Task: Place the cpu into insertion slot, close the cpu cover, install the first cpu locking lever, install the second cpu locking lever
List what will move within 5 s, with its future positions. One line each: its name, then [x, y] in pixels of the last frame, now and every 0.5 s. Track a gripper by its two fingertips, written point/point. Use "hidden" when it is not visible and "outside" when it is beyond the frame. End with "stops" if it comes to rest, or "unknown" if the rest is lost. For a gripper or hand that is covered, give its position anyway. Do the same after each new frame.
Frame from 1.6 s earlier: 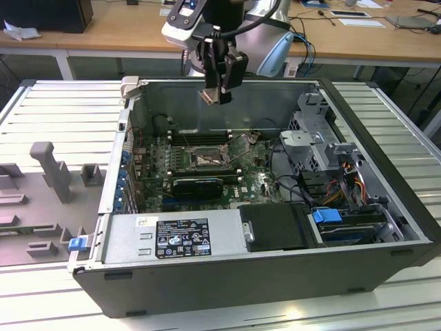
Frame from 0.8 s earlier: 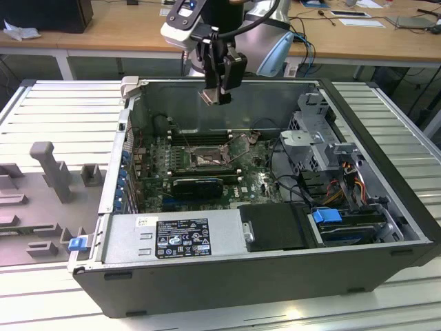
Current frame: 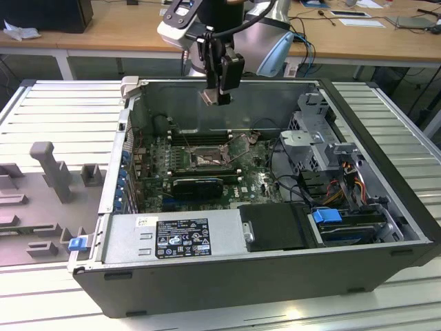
gripper: [222, 114]/[213, 100] [222, 115]/[214, 100] [221, 116]/[215, 101] [221, 116]/[215, 101] [221, 116]/[215, 101] [221, 117]/[215, 102] [221, 118]/[215, 103] [221, 119]/[215, 104] [221, 120]/[215, 105] [221, 122]/[215, 107] [220, 124]/[215, 109]

